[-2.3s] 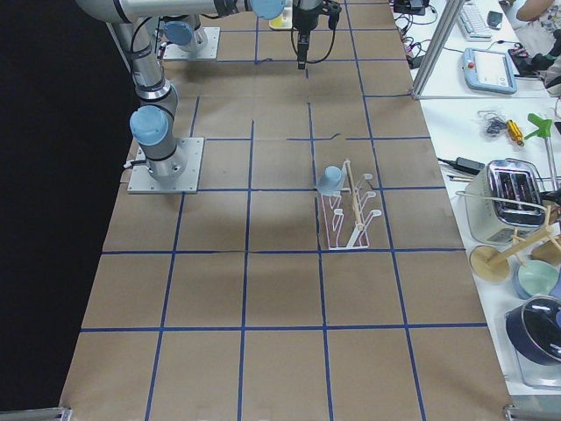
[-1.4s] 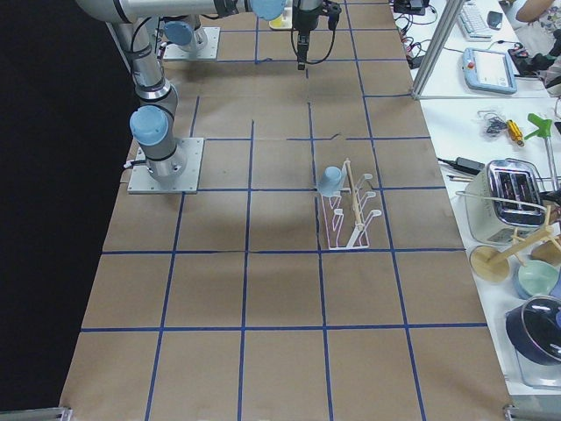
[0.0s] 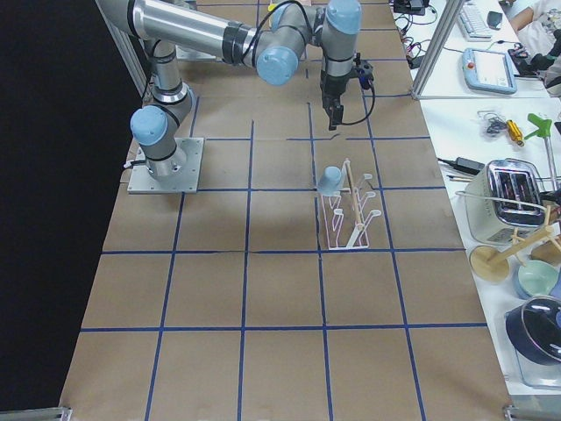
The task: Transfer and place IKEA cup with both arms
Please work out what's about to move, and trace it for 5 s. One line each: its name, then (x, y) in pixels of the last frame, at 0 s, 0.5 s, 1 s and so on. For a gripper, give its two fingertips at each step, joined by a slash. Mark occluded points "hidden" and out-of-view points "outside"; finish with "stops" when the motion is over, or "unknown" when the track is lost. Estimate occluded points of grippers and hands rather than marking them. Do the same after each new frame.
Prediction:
light blue cup: (330, 181) (330, 181) (330, 181) (330, 181) (330, 181) (329, 176) (329, 165) (326, 148) (313, 114) (298, 75) hidden
robot's right gripper: (327, 109)/(332, 130) (333, 141)/(340, 161) (330, 157)/(337, 178) (326, 163)/(333, 184) (328, 168)/(333, 187) (328, 171)/(332, 186) (331, 161)/(335, 176) (325, 136)/(329, 151) (312, 100)/(314, 118) (302, 52)/(300, 72) (297, 11)/(292, 30)

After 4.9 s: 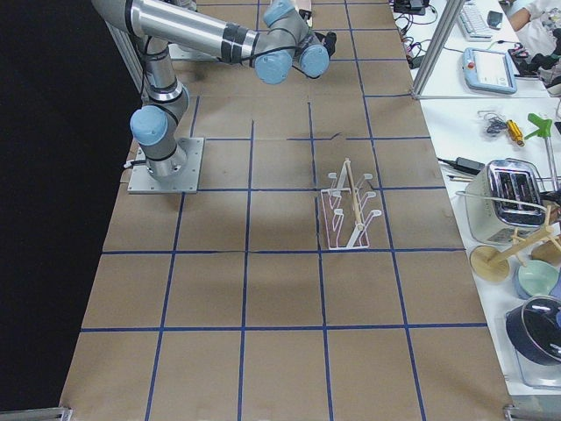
robot's right gripper: (298, 16)/(293, 34) outside/(289, 8) outside/(291, 4) outside/(292, 4) outside/(292, 4) outside/(292, 4) outside/(292, 6) outside/(294, 11) (296, 10)/(291, 36) (296, 40)/(296, 66) (299, 54)/(301, 75)

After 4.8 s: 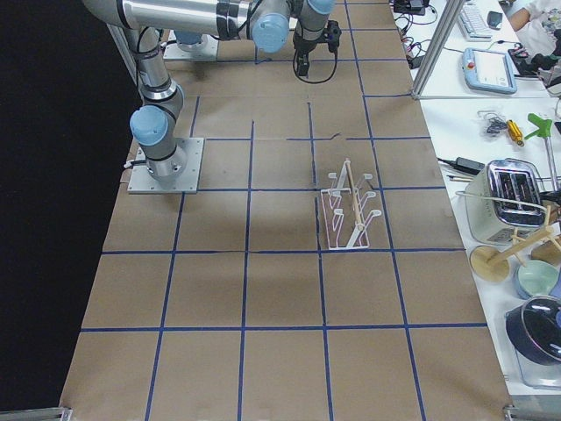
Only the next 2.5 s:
robot's left gripper: outside outside (297, 6)/(297, 7) (296, 11)/(295, 13) outside/(294, 7) outside
robot's right gripper: (297, 49)/(298, 73) (303, 60)/(305, 77) (305, 61)/(306, 77) (308, 56)/(308, 73) stops

